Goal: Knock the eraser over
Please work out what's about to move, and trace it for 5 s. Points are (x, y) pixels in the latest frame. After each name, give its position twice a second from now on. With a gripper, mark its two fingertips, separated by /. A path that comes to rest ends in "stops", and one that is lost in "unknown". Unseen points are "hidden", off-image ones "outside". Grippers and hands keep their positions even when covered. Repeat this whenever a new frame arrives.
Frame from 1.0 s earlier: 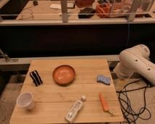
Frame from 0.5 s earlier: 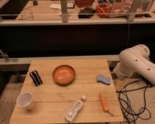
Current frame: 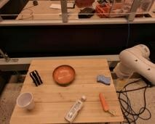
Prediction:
robot's right gripper: (119, 89)/(115, 72) (119, 89)/(115, 72) (112, 89)/(106, 71) (95, 87)/(87, 70) (79, 84)/(70, 68) (71, 80)/(63, 66) (64, 77)/(56, 65) (61, 78)/(53, 66) (57, 79)/(48, 67) (51, 78)/(43, 70) (46, 75)/(43, 72)

